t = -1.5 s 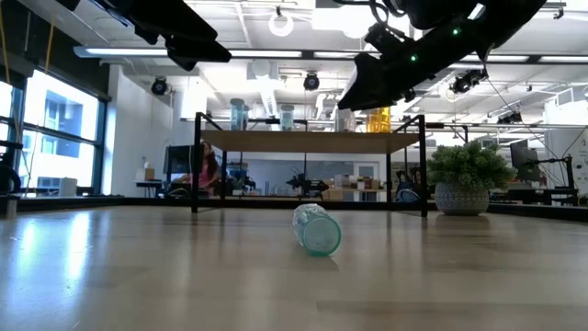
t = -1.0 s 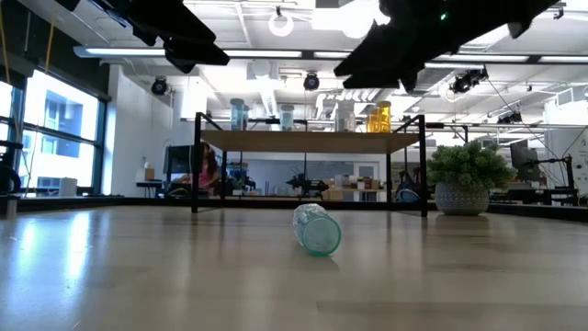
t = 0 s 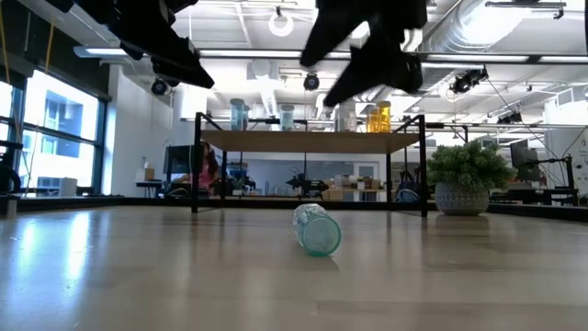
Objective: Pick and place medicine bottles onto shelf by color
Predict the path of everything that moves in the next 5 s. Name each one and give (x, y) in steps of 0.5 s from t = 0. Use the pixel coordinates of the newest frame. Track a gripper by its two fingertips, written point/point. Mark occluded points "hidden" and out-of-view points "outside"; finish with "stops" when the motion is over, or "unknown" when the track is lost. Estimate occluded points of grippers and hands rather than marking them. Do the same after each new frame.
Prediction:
translucent green medicine bottle: (316, 230) (315, 230) (314, 230) (315, 227) (317, 225) (319, 222) (319, 222) (318, 222) (316, 222) (319, 222) (298, 79)
robot's right gripper: (307, 65)/(326, 101) (319, 143)/(347, 176) (300, 190)/(334, 218) (322, 237)/(351, 250) (350, 242)/(368, 242) (355, 241)/(360, 239) (352, 242)/(361, 237) (325, 231)/(335, 227) (336, 232)/(340, 230) (342, 234)/(344, 232) (311, 124)/(313, 129)

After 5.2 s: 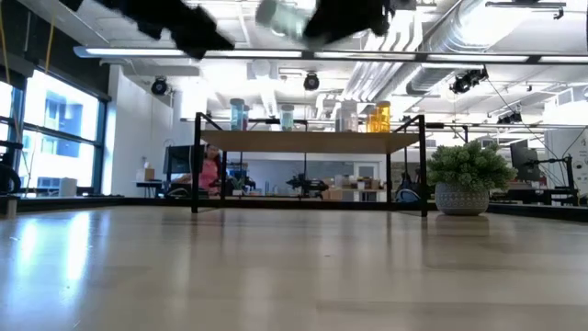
translucent green medicine bottle: (290, 22) hidden hidden hidden hidden hidden (248, 18) (255, 22) (267, 29) (279, 35) (280, 36)
robot's left gripper: (232, 51)/(215, 37) outside outside outside outside outside outside (265, 55)/(260, 52) (284, 47)/(280, 42) (287, 37)/(284, 32) (288, 38)/(284, 32)
robot's right gripper: (310, 48)/(311, 55) outside outside outside outside outside outside outside (270, 3)/(272, 15) (271, 13)/(274, 22) (273, 17)/(274, 21)

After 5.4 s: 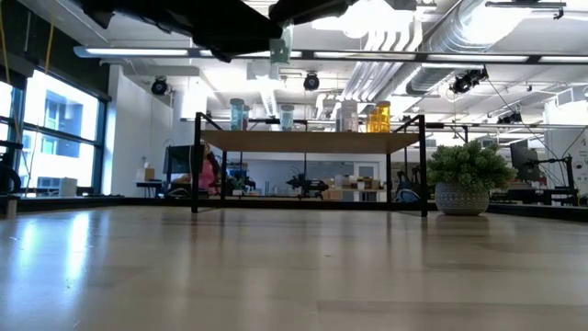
translucent green medicine bottle: (281, 38) (286, 12) (285, 53) (285, 94) (286, 113) stops
robot's left gripper: (285, 46)/(283, 37) (243, 25)/(236, 13) (205, 12)/outside (199, 58)/(187, 46) (200, 55)/(189, 42) (200, 55)/(189, 42) (200, 55)/(189, 43) (199, 56)/(188, 44) (193, 54)/(180, 41) (179, 91)/(165, 79) (171, 76)/(154, 62)
robot's right gripper: (274, 20)/(276, 25) (279, 6)/(283, 11) (288, 32)/(294, 37) (281, 81)/(287, 86) (281, 104)/(286, 106) (282, 107)/(287, 109) (279, 106)/(288, 109) (281, 97)/(290, 101) (300, 39)/(307, 48) (376, 24)/(375, 37) (451, 11)/(436, 28)

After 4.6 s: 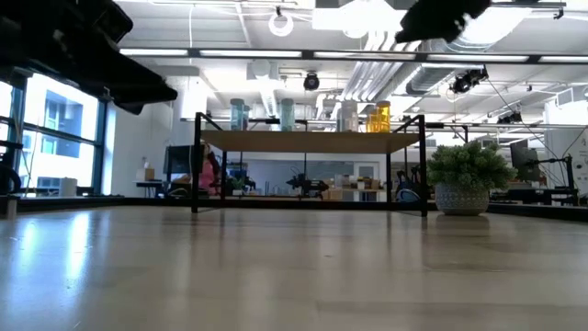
robot's left gripper: (177, 94)/(162, 82) (168, 71)/(151, 57) (150, 61)/(133, 47) (147, 64)/(130, 52) (148, 66)/(132, 55) (150, 62)/(137, 47) (149, 93)/(138, 80) (146, 94)/(132, 82) stops
robot's right gripper: (394, 28)/(391, 41) outside/(444, 18) (479, 21)/(461, 37) (481, 67)/(464, 80) (472, 80)/(460, 89) (476, 70)/(466, 81) (469, 74)/(462, 87) stops

